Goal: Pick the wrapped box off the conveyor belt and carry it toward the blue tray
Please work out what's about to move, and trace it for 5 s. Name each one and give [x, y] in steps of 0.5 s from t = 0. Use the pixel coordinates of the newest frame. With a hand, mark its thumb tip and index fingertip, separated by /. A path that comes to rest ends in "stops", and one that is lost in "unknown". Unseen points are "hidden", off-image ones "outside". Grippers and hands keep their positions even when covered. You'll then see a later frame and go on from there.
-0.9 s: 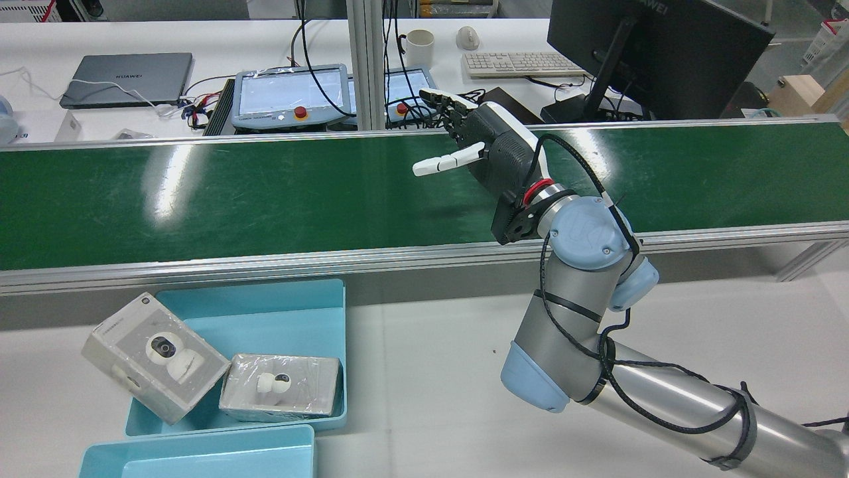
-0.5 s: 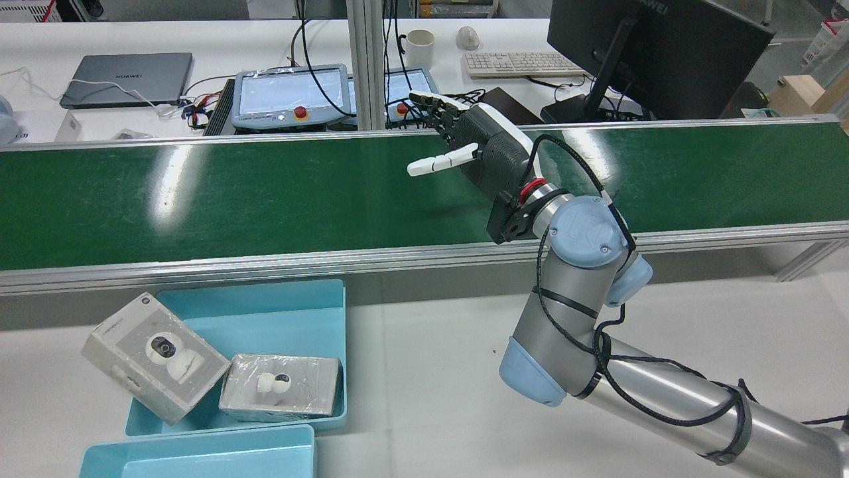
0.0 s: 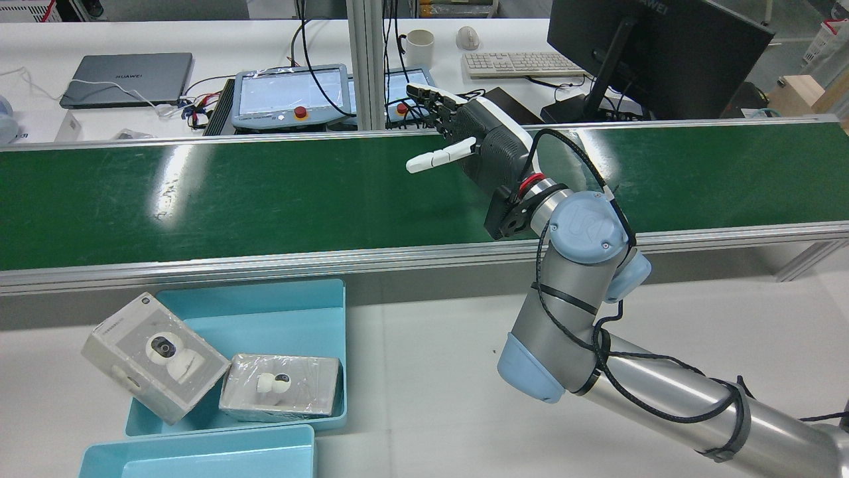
plastic-wrapped white box: hidden hidden hidden [10, 186] [26, 174] [41, 165] [64, 159] [96, 158] [133, 157] [169, 156] [205, 154]

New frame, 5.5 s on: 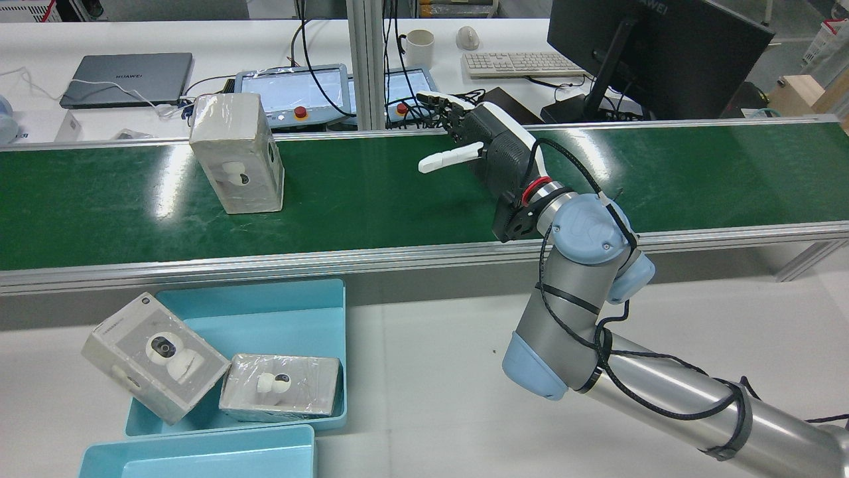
plastic-wrapped white box: [237, 153] [272, 151] [307, 149] [342, 147] [371, 146] [401, 144] [427, 142] [388, 135] [349, 128] [282, 192] [210, 267]
black and white robot hand: [421, 167]/[418, 94] [419, 168]/[417, 96] [417, 169]/[416, 98] [415, 170]/[415, 100] [415, 169]/[414, 106] [415, 168]/[413, 111] [413, 166]/[409, 116] [376, 139]/[372, 98] [339, 112]/[334, 81] [269, 189]/[264, 148] [194, 282]/[189, 228]

